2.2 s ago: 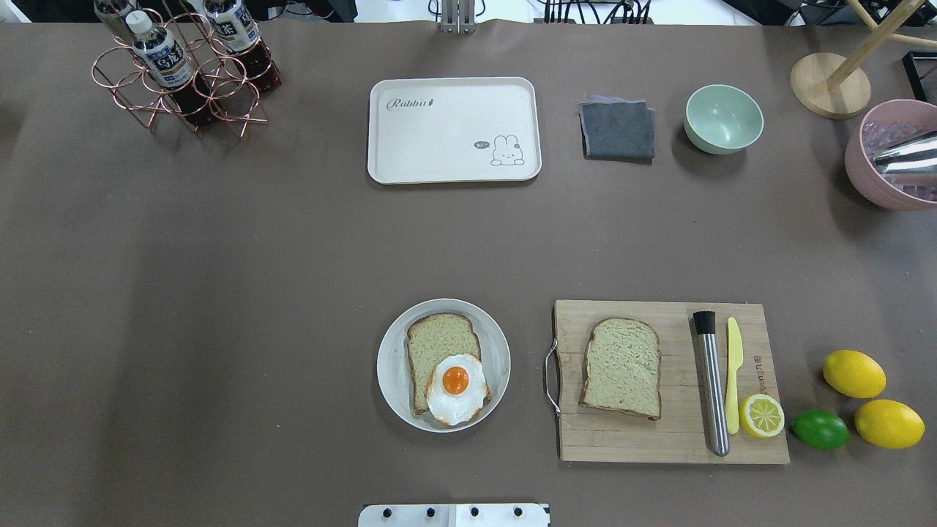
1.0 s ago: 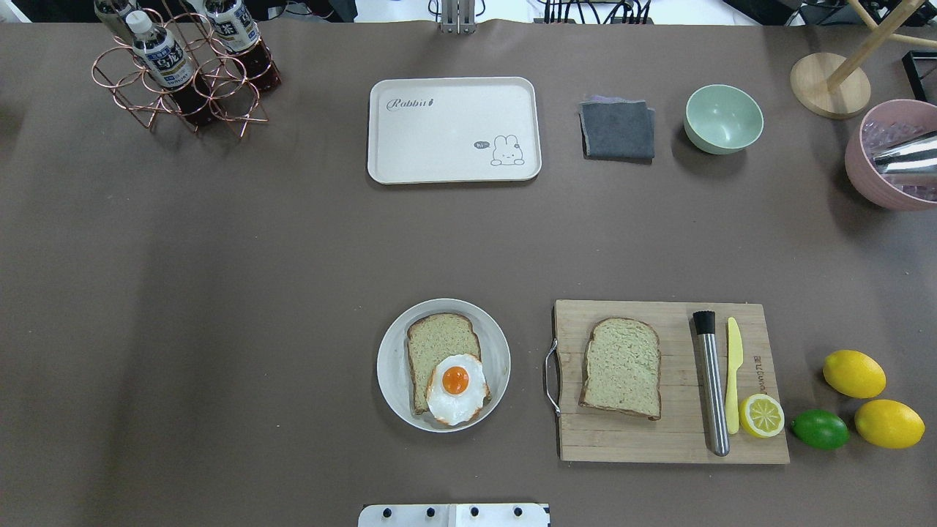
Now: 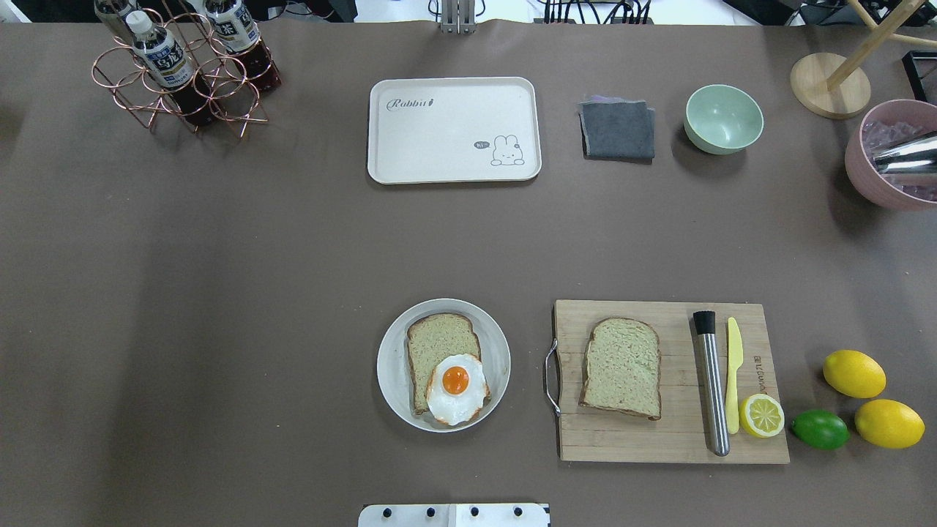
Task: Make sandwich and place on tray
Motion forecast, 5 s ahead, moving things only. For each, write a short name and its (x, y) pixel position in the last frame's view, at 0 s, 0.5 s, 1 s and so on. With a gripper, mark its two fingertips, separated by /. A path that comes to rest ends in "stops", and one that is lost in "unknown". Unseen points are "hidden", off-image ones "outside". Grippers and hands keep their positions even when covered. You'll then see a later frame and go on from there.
plain bread slice: (622, 367) (622, 367) (622, 367) (622, 367) (622, 367) (622, 367) (622, 367) (622, 367) (620, 363) (613, 344) (558, 339)
robot's left gripper: outside outside outside (22, 191)/(60, 201) (182, 241)/(225, 241) (251, 277)/(296, 278) (265, 285)/(311, 288) stops
robot's right gripper: outside outside outside (837, 216)/(890, 217) (717, 268)/(769, 277) (649, 314)/(700, 325) (640, 348)/(676, 352) (638, 356)/(667, 360) (645, 356)/(650, 356) (647, 331)/(652, 332) (571, 312)/(574, 313)

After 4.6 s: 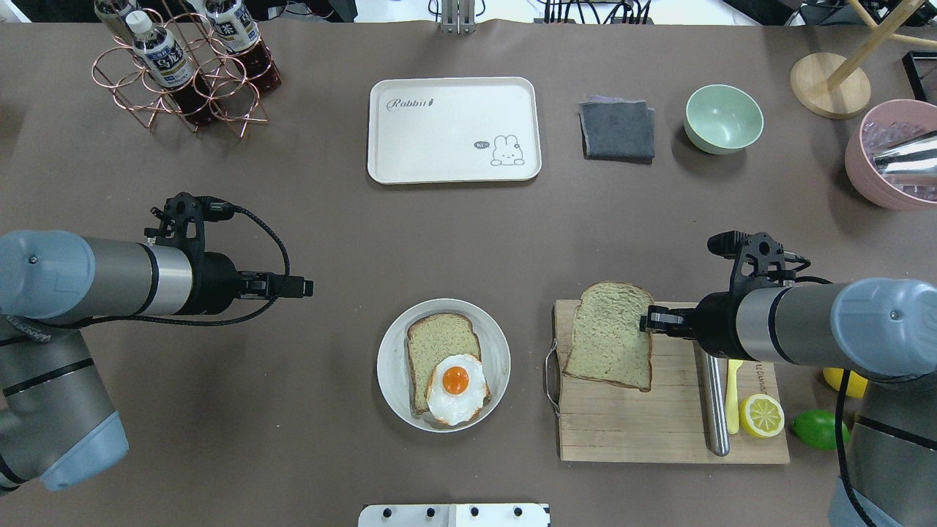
plain bread slice: (611, 337) (540, 339) (469, 342) (445, 349) (446, 356) stops
robot's left gripper: (266, 286)/(312, 288) (265, 286)/(311, 288) (264, 286)/(310, 288) (264, 285)/(309, 286) (264, 285)/(310, 286) (265, 286)/(311, 286) (266, 283)/(311, 284) (287, 288)/(334, 289) (330, 286)/(381, 287) (353, 333)/(404, 338) (361, 357)/(409, 364)
robot's right gripper: (639, 324)/(644, 325) (542, 312)/(545, 312) (479, 322)/(482, 322) (467, 331)/(470, 330) (470, 339)/(473, 338) (465, 338)/(487, 333) (484, 314)/(538, 309) (602, 232)/(659, 234) (830, 189)/(890, 176) outside outside

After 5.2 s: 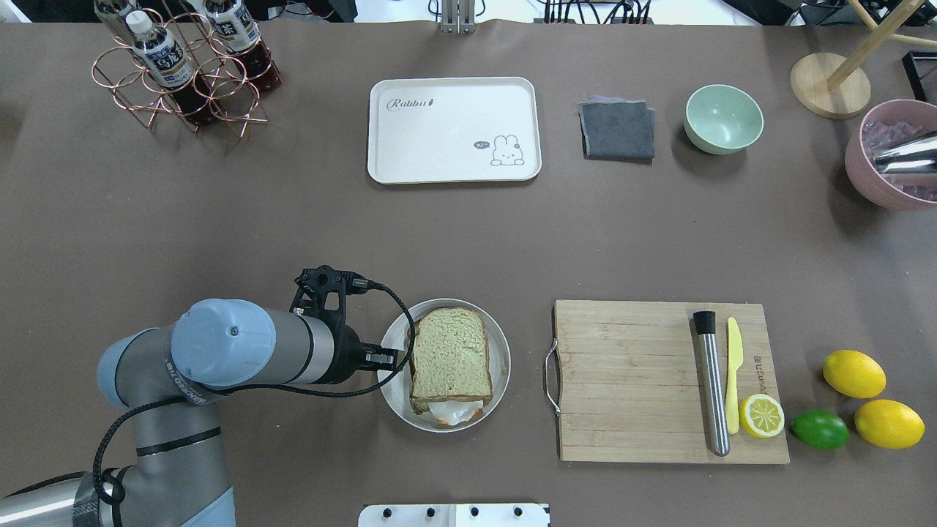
plain bread slice: (449, 356) (449, 356) (449, 356) (448, 354) (454, 332) (447, 289) (441, 174) (456, 106) (461, 86) (481, 91) (470, 104)
round white plate: (444, 365) (444, 365) (444, 365) (443, 364) (445, 340) (440, 298) (432, 186) (446, 116) (451, 96) (471, 100) (460, 115)
plain bread slice: (445, 362) (445, 362) (445, 362) (444, 361) (447, 337) (442, 295) (434, 184) (449, 116) (454, 96) (474, 100) (463, 115)
fried egg: (457, 389) (457, 389) (457, 389) (454, 389) (456, 365) (452, 323) (446, 208) (460, 136) (465, 115) (486, 119) (474, 130)
robot's left gripper: (364, 355)/(405, 361) (366, 357)/(389, 360) (369, 359)/(388, 361) (384, 360)/(385, 360) (384, 326)/(385, 326) (371, 251)/(372, 251) (370, 163)/(372, 163) (393, 103)/(394, 103) (410, 94)/(411, 94) (418, 103)/(419, 103) (401, 110)/(413, 108)

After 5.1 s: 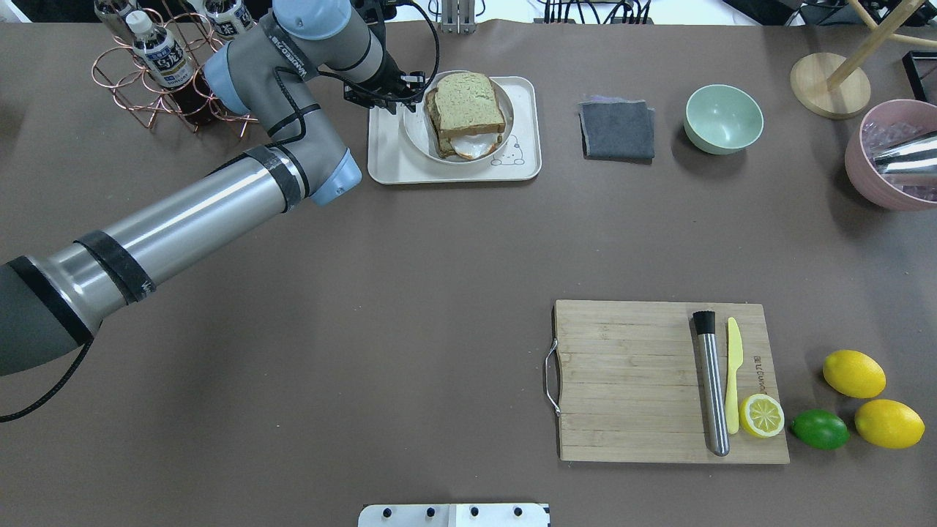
robot's left gripper: (399, 110)/(414, 109) (371, 113)/(415, 109) (308, 135)/(355, 130) (170, 156)/(218, 160) outside/(40, 179) outside outside outside outside stops

